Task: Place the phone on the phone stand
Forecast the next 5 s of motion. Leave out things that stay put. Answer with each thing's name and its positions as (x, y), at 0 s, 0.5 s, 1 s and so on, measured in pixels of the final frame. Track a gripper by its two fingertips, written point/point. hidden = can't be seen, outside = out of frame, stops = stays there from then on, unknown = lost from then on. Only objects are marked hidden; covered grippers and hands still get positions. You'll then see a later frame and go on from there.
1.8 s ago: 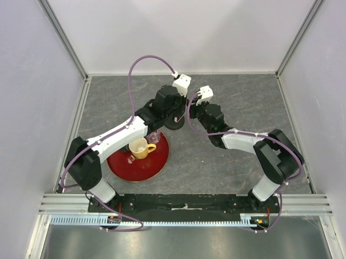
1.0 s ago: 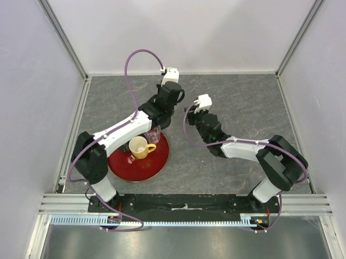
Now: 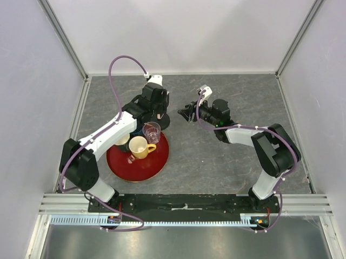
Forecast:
phone in pink case: (164, 105) (163, 105) (173, 111) (183, 119) (184, 121) (183, 123) (182, 123) (181, 123) (182, 121) stops
black round-base phone stand: (160, 114) (160, 114) (173, 121) (182, 128) (182, 130) (182, 131) (181, 130) (180, 130) (182, 127) stops
robot's left gripper: (153, 104)/(164, 105) (160, 106)/(161, 106) (168, 110)/(169, 111) (180, 119)/(181, 120) (181, 122)/(181, 122) (181, 122)/(181, 123) (180, 122)/(180, 123) (169, 117)/(175, 121) (159, 129)/(170, 126) (170, 122)/(179, 113) (171, 117)/(179, 107)
robot's right gripper: (179, 111)/(185, 106) (175, 114)/(181, 108) (178, 113)/(185, 107) (187, 117)/(194, 107) (185, 122)/(188, 112) (182, 120)/(184, 112) (182, 118)/(183, 115) (180, 120)/(182, 116) (184, 117)/(186, 114) stops

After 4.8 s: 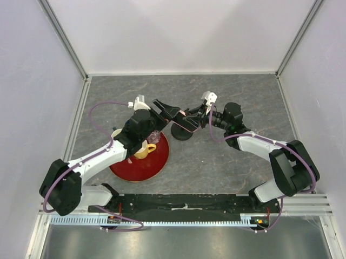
robot's left gripper: (170, 118)/(179, 108) (172, 116)/(180, 108) (174, 112)/(186, 110) (177, 104)/(192, 108) (180, 102)/(194, 108) (178, 107)/(195, 114) (176, 108)/(193, 115) (161, 105)/(180, 112) (153, 109)/(172, 116) (152, 112)/(169, 120) (150, 112)/(167, 119)
robot's right gripper: (184, 117)/(186, 113) (184, 117)/(186, 113) (183, 122)/(191, 109) (213, 98)/(226, 96) (208, 106)/(219, 107) (207, 107)/(217, 107) (204, 107)/(215, 107) (205, 108)/(216, 107) (198, 114)/(208, 105) (187, 126)/(194, 113) (186, 122)/(195, 110)

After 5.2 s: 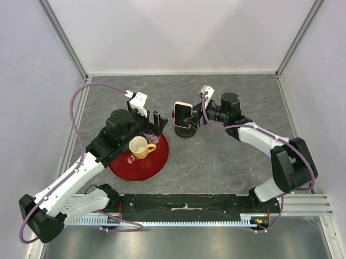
phone in pink case: (183, 115) (182, 114) (182, 113) (193, 113) (229, 110) (267, 116) (291, 125) (306, 139) (314, 149) (312, 148) (308, 146)
black round-base phone stand: (185, 124) (185, 124) (184, 123) (192, 123) (227, 124) (261, 133) (276, 145) (286, 158) (294, 168) (295, 168) (297, 167)
robot's left gripper: (151, 112)/(167, 119) (152, 112)/(167, 119) (153, 112)/(168, 119) (153, 113)/(168, 119) (153, 113)/(168, 119) (153, 113)/(168, 119) (154, 113)/(168, 119) (157, 115)/(171, 121) stops
robot's right gripper: (185, 120)/(192, 109) (184, 118)/(189, 110) (185, 115)/(187, 112) (192, 116)/(195, 113) (226, 112)/(231, 111) (266, 121)/(270, 123) (286, 130)/(290, 134) (299, 142)/(302, 147) (303, 152)/(305, 158) (301, 150)/(305, 157) (298, 138)/(307, 158)

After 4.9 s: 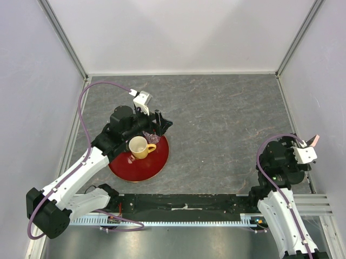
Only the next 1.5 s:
robot's right gripper: (298, 139)/(307, 159) (301, 135)/(311, 155) (298, 117)/(314, 135) (241, 97)/(260, 98)

